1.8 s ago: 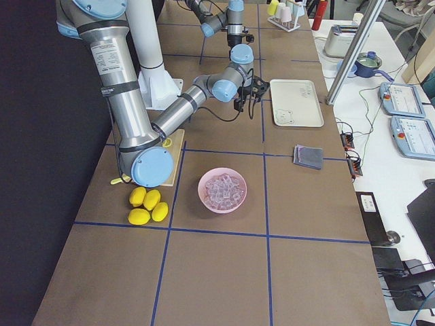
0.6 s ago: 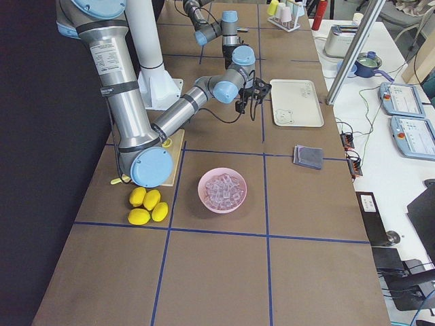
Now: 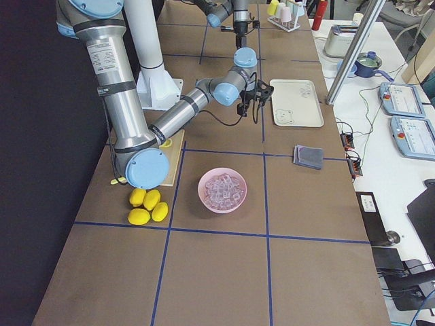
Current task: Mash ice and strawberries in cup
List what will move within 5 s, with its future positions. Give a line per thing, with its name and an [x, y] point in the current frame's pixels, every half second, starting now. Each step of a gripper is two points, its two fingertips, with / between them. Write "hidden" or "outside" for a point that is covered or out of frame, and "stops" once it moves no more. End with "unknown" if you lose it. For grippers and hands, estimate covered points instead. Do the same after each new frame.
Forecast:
metal muddler with black tip: [235, 29] [235, 29] [235, 29] [235, 29] [235, 29] [235, 29] [235, 29] [235, 29] [234, 32] [232, 39] [230, 47]
robot's left gripper: [238, 56]/[241, 58] [245, 33]/[245, 37] [250, 21]/[249, 25] [248, 18]/[249, 24] [245, 25]/[245, 31] [242, 26]/[242, 32] [241, 26]/[241, 32] [240, 28]/[240, 32] [244, 28]/[244, 30] [252, 27]/[251, 28] [244, 41]/[240, 42]
robot's right gripper: [255, 101]/[245, 115] [255, 108]/[246, 123] [256, 116]/[247, 132] [255, 115]/[247, 132] [255, 115]/[247, 132] [255, 115]/[246, 131] [255, 115]/[246, 131] [255, 113]/[246, 129] stops

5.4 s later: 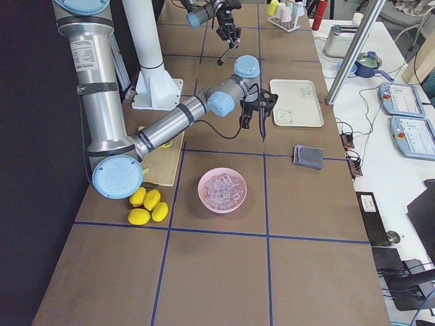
metal muddler with black tip: [228, 53] [230, 59] [232, 66] [231, 72] [230, 77] [233, 72] [237, 67] [242, 58] [248, 47] [254, 36] [251, 30]
robot's left gripper: [236, 48]/[232, 49] [236, 56]/[232, 57] [238, 62]/[234, 63] [235, 68]/[231, 70] [232, 73]/[228, 75] [231, 69]/[227, 71] [237, 61]/[233, 63] [251, 59]/[247, 62] [260, 54]/[257, 58] [265, 37]/[264, 40] [258, 27]/[258, 30]

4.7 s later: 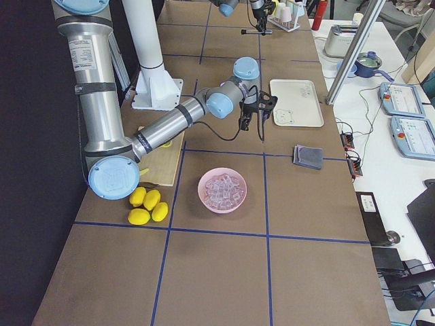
metal muddler with black tip: [256, 32] [248, 29] [242, 27] stops
robot's left gripper: [264, 33]/[263, 35] [254, 27]/[254, 30] [249, 27]/[248, 29] [246, 27]/[246, 30] [246, 28]/[246, 30] [246, 28]/[246, 30] [246, 26]/[246, 31] [248, 21]/[247, 28] [251, 4]/[249, 9] outside outside
robot's right gripper: [255, 113]/[246, 129] [253, 117]/[244, 133] [253, 117]/[244, 133] [253, 117]/[244, 133] [253, 117]/[244, 133] [253, 116]/[244, 133] [253, 116]/[244, 132] [253, 117]/[244, 133] [257, 128]/[250, 146] [262, 159]/[260, 180] [251, 187]/[254, 210]

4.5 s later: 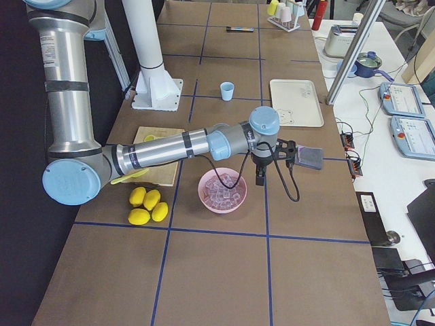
robot's right gripper: [262, 161]/[260, 182] [250, 189]/[254, 211] [248, 193]/[252, 216] [249, 192]/[253, 215] [248, 193]/[253, 215] [247, 194]/[251, 217] [247, 196]/[250, 219] [246, 197]/[250, 220] [247, 197]/[251, 220] [247, 200]/[251, 222] [247, 202]/[251, 225]

